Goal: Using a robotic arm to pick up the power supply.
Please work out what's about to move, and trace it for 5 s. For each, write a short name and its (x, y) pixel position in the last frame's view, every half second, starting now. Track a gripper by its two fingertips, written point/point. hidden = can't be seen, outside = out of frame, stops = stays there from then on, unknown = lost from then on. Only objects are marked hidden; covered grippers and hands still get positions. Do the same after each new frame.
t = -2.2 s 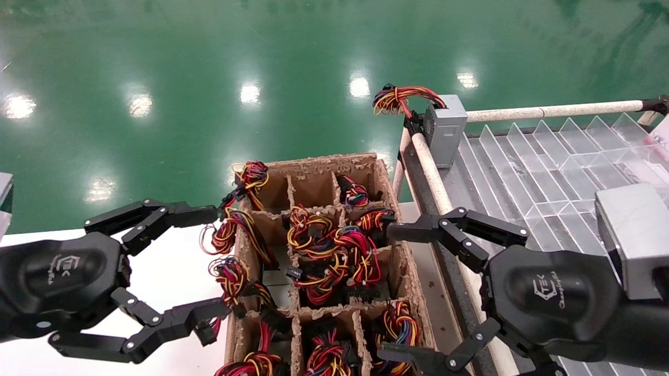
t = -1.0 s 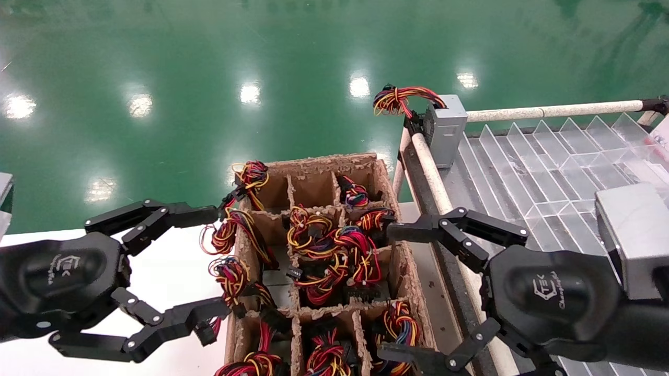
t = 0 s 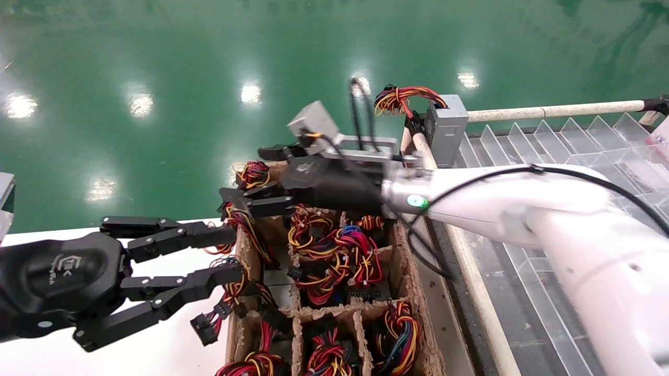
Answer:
grey power supply with coloured cables: (262, 191) (262, 191) (262, 191) (271, 185) (311, 152) (352, 120) (390, 98) (416, 116) (443, 135) (465, 149) (459, 148)
robot's left gripper: (235, 271)/(231, 229) (237, 255)/(236, 242) stops
robot's right gripper: (248, 189)/(276, 157) (253, 182)/(280, 154) (248, 180)/(269, 159) (248, 176)/(257, 167) (249, 126)/(253, 121) outside outside (492, 15)/(495, 7) (474, 52)/(476, 46) (456, 74)/(458, 68) (464, 63)/(469, 51)

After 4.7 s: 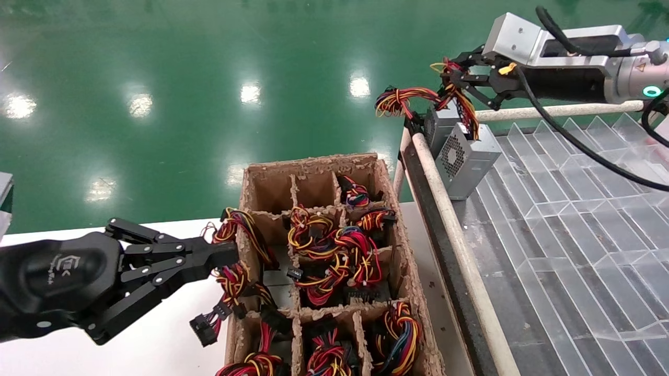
grey power supply with coloured cables: (466, 148) (455, 147) stops
robot's left gripper: (237, 250)/(237, 246) (237, 250)/(237, 246) (237, 250)/(237, 246) (237, 254)/(236, 243) (235, 272)/(231, 228) (227, 292)/(221, 215) (222, 301)/(216, 210) stops
robot's right gripper: (459, 69)/(462, 62) (464, 62)/(472, 44) (441, 74)/(458, 37) (410, 118)/(432, 73) (396, 170)/(416, 119) (395, 255)/(408, 185) (400, 358)/(403, 259) (400, 353)/(403, 255) (400, 345)/(403, 251) stops

